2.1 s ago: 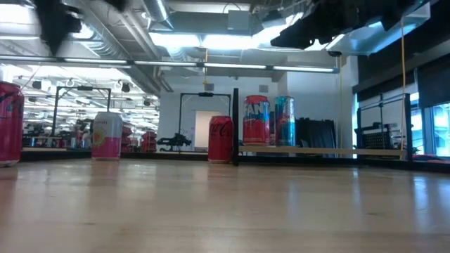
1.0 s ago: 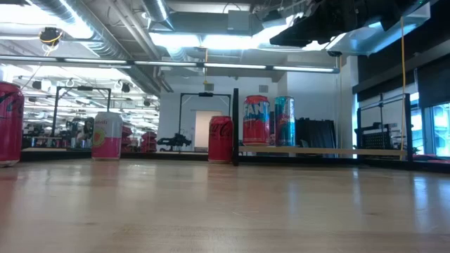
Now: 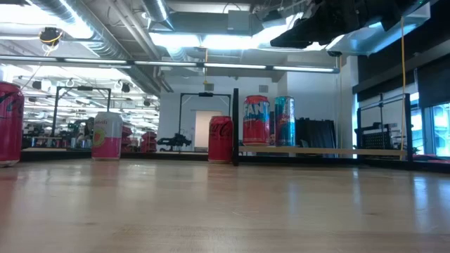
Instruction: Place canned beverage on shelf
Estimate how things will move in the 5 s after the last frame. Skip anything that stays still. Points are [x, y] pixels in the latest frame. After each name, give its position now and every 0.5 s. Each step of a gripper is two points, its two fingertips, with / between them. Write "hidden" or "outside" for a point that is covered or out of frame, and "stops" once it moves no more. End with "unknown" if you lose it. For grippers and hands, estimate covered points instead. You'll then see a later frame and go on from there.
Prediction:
blue and silver Red Bull can: hidden hidden [133, 67] [208, 97] [217, 112] [221, 119] [220, 120] [224, 122] stops
robot's left gripper: outside outside [138, 50]/[140, 35] [204, 84]/[207, 73] [213, 101]/[216, 92] [218, 104]/[222, 93] [227, 81]/[230, 66] [205, 30]/[205, 22] [177, 84]/[175, 78] [167, 122]/[163, 120] [171, 113]/[166, 110]
robot's right gripper: [280, 38]/[271, 45] [291, 45]/[280, 49] [318, 94]/[302, 99] [320, 104]/[305, 109] [318, 111]/[305, 117] [318, 112]/[305, 117] [318, 111]/[305, 117] [315, 99]/[300, 108] [287, 67]/[270, 84] [240, 26]/[229, 52] [217, 45]/[211, 68]

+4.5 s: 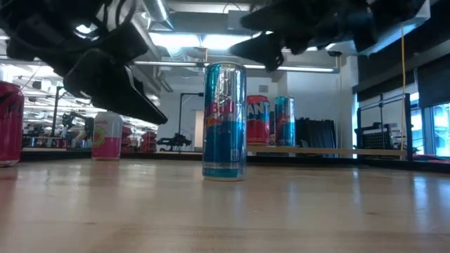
blue and silver Red Bull can: [224, 122] [224, 122] [224, 122] [224, 122] [223, 122] [222, 122] [222, 122] [222, 122] [236, 114] [259, 102] [276, 94]
robot's left gripper: [167, 122]/[163, 120] [171, 113]/[166, 110] stops
robot's right gripper: [240, 26]/[229, 52] [217, 45]/[211, 68] [221, 52]/[214, 74] [214, 63]/[208, 84] [211, 60]/[207, 79] [219, 32]/[210, 61] [222, 46]/[214, 73] [213, 69]/[206, 92] [207, 79]/[203, 100] [217, 84]/[211, 93] [269, 59]/[241, 74]

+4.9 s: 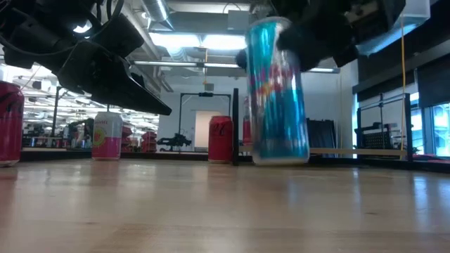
blue and silver Red Bull can: [277, 92] [273, 102] [268, 112] [264, 119] [264, 119] [264, 119] [279, 96] [289, 88] [289, 102] [290, 116] [288, 118]
robot's right gripper: [269, 45]/[241, 62] [264, 75]/[234, 88] [270, 47]/[243, 69] [266, 9]/[251, 43] [260, 41]/[248, 66] [259, 69]/[246, 88] [262, 73]/[253, 84] [293, 46]/[285, 53] [288, 81]/[285, 86] [284, 99]/[282, 102] [282, 104]/[280, 107]

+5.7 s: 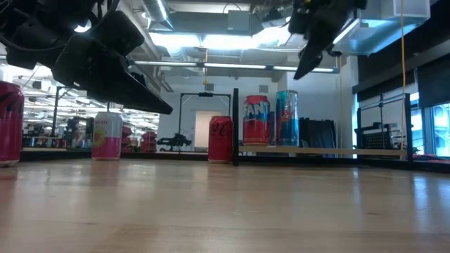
red Coca-Cola can: [221, 139] [221, 139] [221, 139] [221, 139] [221, 139] [221, 139] [221, 139] [219, 138] [216, 134] [235, 126] [279, 131]
robot's left gripper: [172, 112]/[163, 106] [195, 90]/[198, 83] [209, 86]/[218, 83] [202, 97]/[213, 91] [212, 111]/[221, 105] [217, 114]/[226, 110] [216, 133]/[224, 131] [218, 131]/[223, 129] [215, 124]/[220, 123] [235, 108]/[241, 105] [273, 115]/[281, 109]
robot's right gripper: [300, 66]/[296, 79] [327, 73]/[314, 88] [322, 66]/[304, 81] [316, 66]/[301, 80] [313, 78]/[298, 89] [309, 75]/[294, 87] [308, 75]/[294, 87] [308, 75]/[294, 87] [310, 76]/[295, 88] [310, 75]/[295, 89] [314, 80]/[299, 94]

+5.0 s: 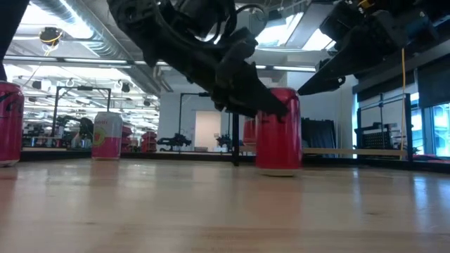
red Coca-Cola can: [278, 131] [280, 131] [281, 131] [281, 131] [281, 131] [281, 131] [296, 128] [322, 89] [321, 103] [315, 121] [311, 122]
robot's left gripper: [272, 115]/[280, 108] [273, 118]/[286, 107] [265, 97]/[275, 84] [219, 106]/[221, 101] [200, 124]/[198, 120] stops
robot's right gripper: [313, 79]/[299, 94] [315, 81]/[300, 96] [310, 73]/[296, 89] [292, 59]/[277, 81] [268, 73]/[261, 93] [278, 105]/[271, 113] [290, 101]/[282, 106] [320, 70]/[314, 74] [316, 87]/[315, 91] [309, 106]/[310, 109] [306, 106]/[307, 109]

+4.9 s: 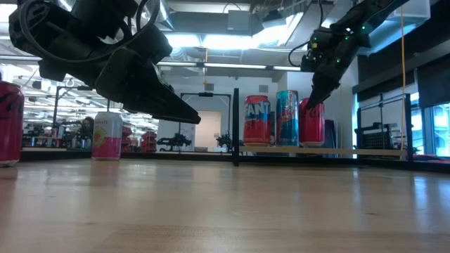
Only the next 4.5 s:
robot's left gripper: [200, 122]/[196, 116] [200, 122]/[196, 116] [200, 122]/[196, 117] [200, 121]/[196, 116] [180, 89]/[182, 82] [156, 90]/[156, 76] [59, 69]/[80, 61] [2, 78]/[26, 83] outside [8, 97]/[10, 97]
robot's right gripper: [306, 106]/[307, 109] [305, 106]/[306, 109] [303, 104]/[305, 108] [303, 73]/[305, 81] [291, 38]/[285, 51] [279, 72]/[271, 81] [267, 54]/[258, 60] [273, 61]/[261, 66] [272, 61]/[261, 67] [277, 65]/[264, 70]

